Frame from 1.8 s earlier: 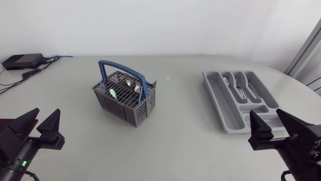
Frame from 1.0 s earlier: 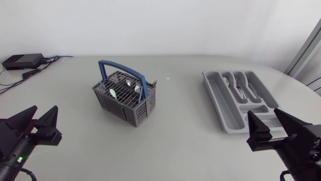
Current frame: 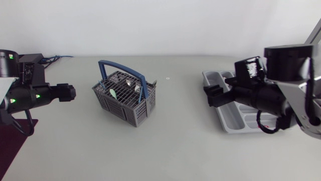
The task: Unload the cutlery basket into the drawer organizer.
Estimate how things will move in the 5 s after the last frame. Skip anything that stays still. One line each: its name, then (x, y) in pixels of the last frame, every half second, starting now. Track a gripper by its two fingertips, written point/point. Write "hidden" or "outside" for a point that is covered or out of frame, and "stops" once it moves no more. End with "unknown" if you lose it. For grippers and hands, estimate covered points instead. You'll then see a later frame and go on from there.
gray cutlery basket with blue handle: (125, 96) (125, 96) (125, 96) (127, 99) (129, 102) (145, 101) (149, 101) stops
blue straw: (139, 102) (139, 102) (139, 102) (145, 105) (151, 108) (170, 106) (174, 106) (176, 106) (177, 104) (178, 102) (178, 100)
blue straw: (107, 93) (107, 93) (107, 93) (109, 97) (111, 102) (127, 101) (131, 101) (133, 101) (133, 102) (133, 104) (133, 106)
light green plastic spoon: (116, 99) (116, 99) (116, 99) (121, 103) (125, 107) (146, 106) (150, 106) (151, 106) (153, 106) (155, 106) (157, 106)
robot's left gripper: (60, 94)/(82, 94) (72, 97)/(91, 104) (80, 96)/(95, 105) (80, 96)/(95, 105) (79, 97)/(95, 107) (81, 97)/(96, 107) (99, 92)/(111, 100) (115, 96)/(126, 104) (117, 98)/(128, 107) (116, 101)/(127, 112) (111, 99)/(122, 109)
robot's right gripper: (203, 89)/(226, 82) (166, 90)/(182, 79) (140, 79)/(155, 68) (135, 84)/(142, 77) (142, 87)/(144, 84) (166, 89)/(171, 78) (181, 85)/(188, 73) (185, 104)/(186, 102) (182, 104)/(183, 103) (181, 99)/(182, 98) (182, 105)/(187, 100)

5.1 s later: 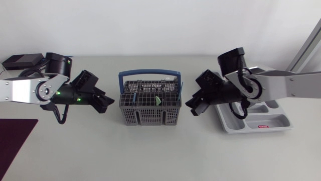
blue straw: (179, 100) (179, 100) (179, 100) (179, 100) (179, 100) (179, 98) (185, 80) (216, 69) (233, 82) (229, 102) (227, 105)
robot's left gripper: (106, 97)/(118, 107) (98, 94)/(111, 107) (100, 97)/(113, 110) (101, 94)/(114, 109) (110, 101)/(121, 118) (112, 102)/(123, 121) stops
robot's right gripper: (185, 105)/(193, 98) (180, 95)/(193, 88) (177, 92)/(190, 89) (175, 94)/(183, 92) (176, 94)/(180, 93) (177, 91)/(177, 91) (183, 74)/(183, 74) (211, 50)/(211, 50) (239, 76)/(239, 76) (227, 92)/(227, 92) (219, 85)/(230, 83)

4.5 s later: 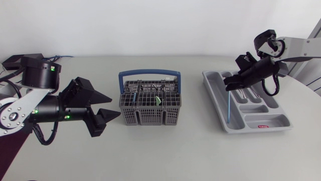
blue straw: (229, 102) (227, 105) (225, 109) hidden hidden hidden hidden hidden hidden hidden hidden
blue straw: (133, 106) (133, 106) (133, 106) (133, 106) (134, 106) (133, 105) (132, 100) (133, 94) (133, 87) (143, 91) (158, 101)
robot's left gripper: (112, 104)/(123, 122) (113, 104)/(123, 123) (121, 87)/(132, 107) (128, 97)/(136, 115) (133, 95)/(138, 108) (137, 99)/(139, 103) (133, 94)/(134, 97) (123, 76)/(124, 80) (120, 68)/(122, 72) (144, 86)/(145, 89) (157, 88)/(158, 91)
robot's right gripper: (226, 91)/(227, 91) (219, 84)/(231, 82) (208, 91)/(222, 87) (187, 115)/(199, 104) (170, 132)/(181, 117) (170, 132)/(181, 117) (168, 133)/(178, 116) (166, 130)/(177, 112) (167, 126)/(180, 104) (160, 132)/(171, 111) (158, 121)/(164, 110)

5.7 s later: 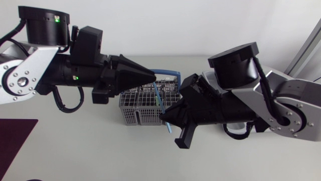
blue straw: (162, 104) (189, 103) (225, 99) (229, 98) (227, 102) (226, 111) (226, 111) hidden hidden hidden hidden
light green plastic spoon: (157, 106) (157, 106) (157, 106) (157, 106) (157, 106) (157, 106) (157, 106) hidden hidden hidden (154, 95)
robot's left gripper: (155, 80)/(157, 88) (133, 47)/(143, 62) (142, 66)/(147, 94) (147, 80)/(146, 109) (153, 94)/(146, 120) (158, 96)/(149, 120) (162, 89)/(151, 110) (162, 93)/(153, 109) (160, 100)/(154, 108) (157, 102)/(155, 106) (155, 94)/(152, 98)
robot's right gripper: (159, 118)/(160, 117) (186, 116)/(186, 116) (221, 109)/(221, 109) (226, 106)/(226, 106) (224, 107)/(227, 107) (222, 97)/(238, 95) (210, 103)/(227, 95) (191, 116)/(206, 103) (189, 117)/(205, 102) (189, 118)/(205, 103) (185, 122)/(201, 104)

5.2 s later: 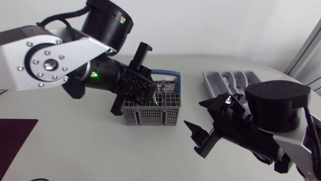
light green plastic spoon: (154, 95) (168, 84) (187, 98) (191, 102) (191, 102) (194, 102) (209, 103) (224, 105) (242, 114) (257, 113) (260, 119)
robot's left gripper: (153, 89)/(151, 93) (159, 74)/(159, 79) (179, 92)/(181, 96) (180, 97)/(182, 99) (181, 98)/(184, 100) (181, 98)/(184, 101) (168, 76)/(186, 89) (146, 73)/(163, 89) (137, 80)/(153, 98) (132, 87)/(146, 106) (128, 88)/(141, 109)
robot's right gripper: (184, 123)/(200, 104) (191, 118)/(210, 98) (191, 116)/(210, 95) (189, 109)/(199, 97) (190, 105)/(194, 100) (191, 104)/(192, 103) (196, 109)/(197, 107) (222, 109)/(223, 108) (239, 117)/(240, 116) (258, 112)/(258, 111) (262, 121)/(261, 119)

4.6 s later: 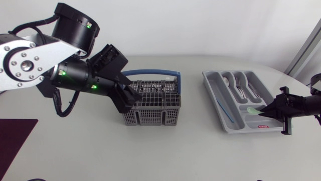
light green plastic spoon: (260, 113) (260, 120) (261, 125) stops
robot's left gripper: (131, 87)/(145, 106) (127, 89)/(141, 109) (120, 93)/(133, 115) (113, 113)/(123, 137) (119, 116)/(128, 137) (125, 121)/(128, 129) (125, 119)/(127, 123) (119, 110)/(122, 113) (125, 94)/(127, 96) (115, 92)/(118, 95) (125, 80)/(127, 83)
robot's right gripper: (258, 116)/(258, 114) (261, 122)/(261, 119) (260, 113)/(262, 99) (211, 101)/(216, 85) (188, 86)/(196, 78) (177, 78)/(180, 77) (172, 85)/(172, 85) (174, 99)/(174, 99) (173, 117)/(173, 117) (181, 110)/(181, 110) (173, 108)/(173, 108)

